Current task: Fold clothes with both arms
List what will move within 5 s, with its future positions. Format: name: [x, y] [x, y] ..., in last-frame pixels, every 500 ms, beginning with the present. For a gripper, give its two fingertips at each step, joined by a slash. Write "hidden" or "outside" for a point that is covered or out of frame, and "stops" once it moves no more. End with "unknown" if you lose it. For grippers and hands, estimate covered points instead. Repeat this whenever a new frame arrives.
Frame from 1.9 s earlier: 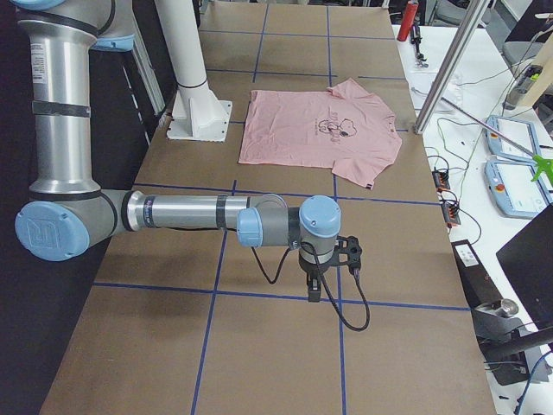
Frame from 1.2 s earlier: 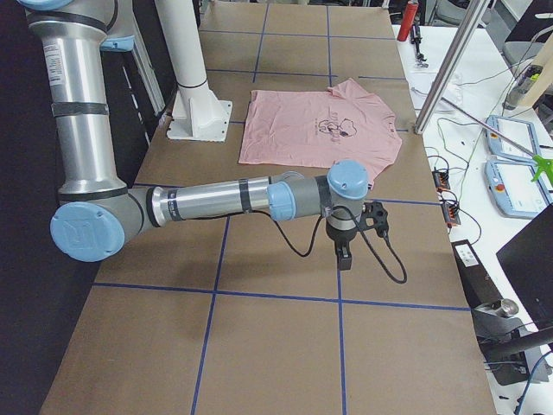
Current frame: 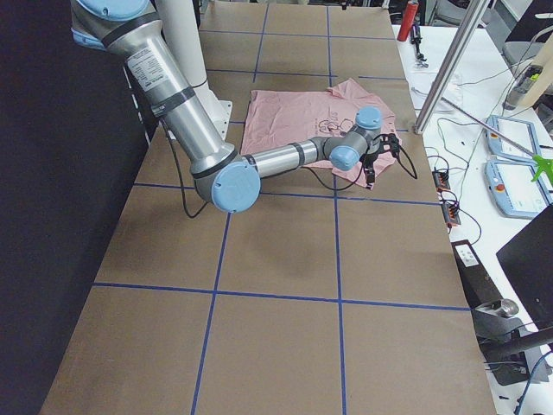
robot's left gripper: [348, 5]/[343, 11] [350, 6]/[346, 12] [350, 6]/[346, 12] [350, 6]/[347, 12] [350, 6]/[347, 12] [350, 6]/[346, 12] [350, 6]/[346, 12] [350, 6]/[346, 12] [349, 6]/[346, 12] [349, 7]/[346, 13] [350, 18]/[347, 24]
robot's right gripper: [363, 163]/[368, 182] [367, 174]/[372, 192] [369, 174]/[373, 192] [368, 175]/[372, 192] [368, 181]/[370, 189] [370, 182]/[370, 182] [369, 161]/[369, 162] [366, 145]/[366, 145] [368, 135]/[369, 136] [365, 131]/[368, 138] [362, 115]/[365, 130]

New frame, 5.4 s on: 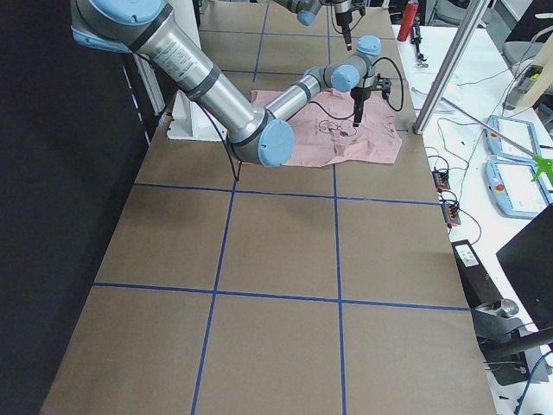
robot's left gripper: [347, 45]/[349, 52] [350, 65]/[353, 73] [348, 74]/[351, 83] [348, 76]/[350, 85] [349, 79]/[351, 85] [351, 82]/[351, 84] [354, 82]/[354, 82] [355, 101]/[355, 101] [353, 105]/[356, 108] [342, 95]/[347, 102] [314, 76]/[317, 84]
robot's right gripper: [355, 112]/[355, 127] [349, 135]/[351, 152] [346, 138]/[348, 156] [346, 138]/[348, 156] [346, 138]/[348, 156] [346, 138]/[348, 156] [345, 139]/[347, 156] [345, 139]/[347, 157] [345, 139]/[347, 157] [330, 140]/[331, 157] [285, 141]/[282, 158]

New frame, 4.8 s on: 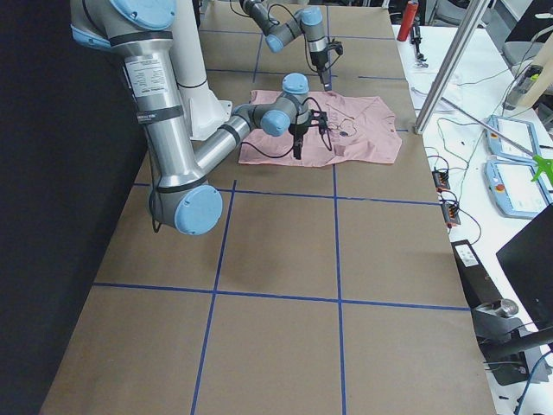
robot's left gripper: [324, 84]/[327, 92] [304, 66]/[305, 74] [302, 66]/[304, 74] [302, 66]/[303, 74] [302, 66]/[303, 74] [300, 69]/[301, 77] [284, 77]/[287, 86] [259, 85]/[265, 94] [252, 87]/[258, 97] stops
robot's right gripper: [301, 141]/[299, 159] [258, 143]/[252, 159] [248, 152]/[242, 167] [247, 155]/[242, 169] [244, 160]/[242, 165] [244, 159]/[244, 160] [245, 154]/[245, 154] stops

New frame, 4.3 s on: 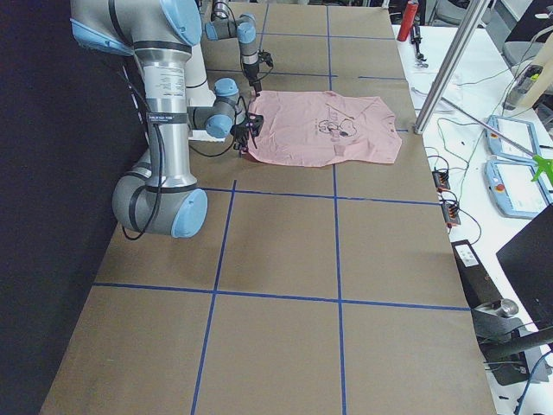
pink T-shirt: [321, 129] [321, 129] [321, 129] [321, 129] [321, 128] [320, 128] [309, 126] [302, 126] [298, 125] [307, 125] [315, 125]
robot's left gripper: [252, 87]/[258, 97] [252, 89]/[258, 98] [253, 90]/[257, 98] [252, 91]/[257, 98] [254, 93]/[255, 96] [255, 91]/[255, 92] [249, 81]/[249, 81] [228, 70]/[228, 70] [251, 67]/[251, 67] [284, 68]/[284, 68] [308, 71]/[308, 72]
robot's right gripper: [246, 152]/[246, 152] [246, 153]/[246, 153] [246, 153]/[246, 153] [246, 153]/[246, 154] [246, 154]/[246, 154] [246, 153]/[246, 154] [235, 148]/[235, 149] [217, 136]/[217, 137] [249, 129]/[249, 129] [298, 126]/[298, 127] [328, 132]/[328, 133]

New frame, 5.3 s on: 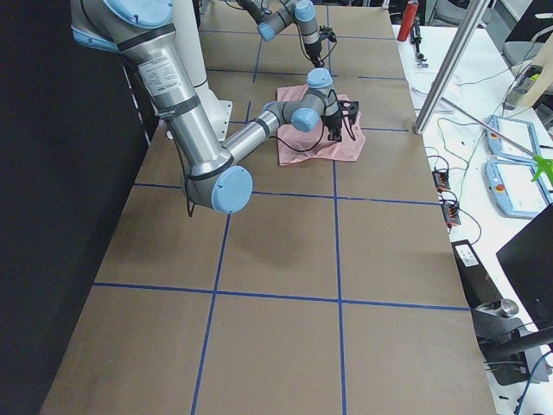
robot's left gripper: [319, 74]/[319, 74] [328, 80]/[328, 81] [333, 82]/[333, 83] [335, 81]/[335, 82] [335, 82]/[336, 83] [332, 78]/[339, 86] [330, 74]/[338, 82] [324, 74]/[333, 82] stops
robot's right gripper: [339, 140]/[339, 141] [349, 143]/[349, 144] [355, 143]/[355, 143] [358, 142]/[358, 142] [358, 140]/[357, 141] [356, 131]/[354, 146] [323, 132]/[319, 150] [296, 148]/[293, 163] [294, 154]/[291, 167] [294, 158]/[294, 161] [293, 159]/[293, 160]

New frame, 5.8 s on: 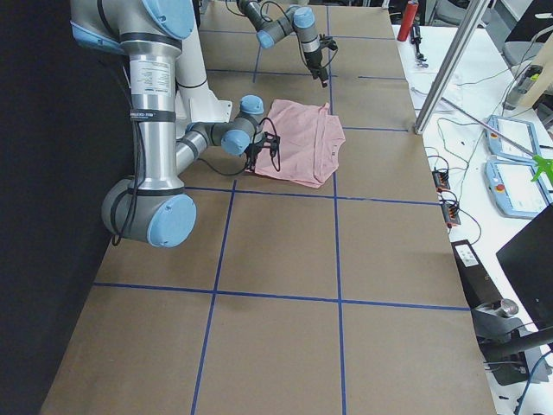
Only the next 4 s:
pink T-shirt: [300, 143] [281, 150] [279, 150] [279, 150] [279, 150] [279, 150] [282, 148] [289, 143] [295, 138]
robot's left gripper: [315, 81]/[323, 88] [308, 82]/[316, 90] [281, 92]/[290, 101] [270, 97]/[279, 106] [268, 101]/[277, 110] [270, 104]/[276, 109] [275, 106]/[276, 106] [298, 97]/[298, 97] [328, 97]/[328, 97]
robot's right gripper: [241, 171]/[241, 172] [222, 160]/[219, 165] [241, 136]/[233, 152] [250, 127]/[242, 144] [251, 126]/[243, 143] [252, 126]/[243, 143] [253, 126]/[245, 143] [259, 123]/[250, 141] [267, 125]/[258, 142]

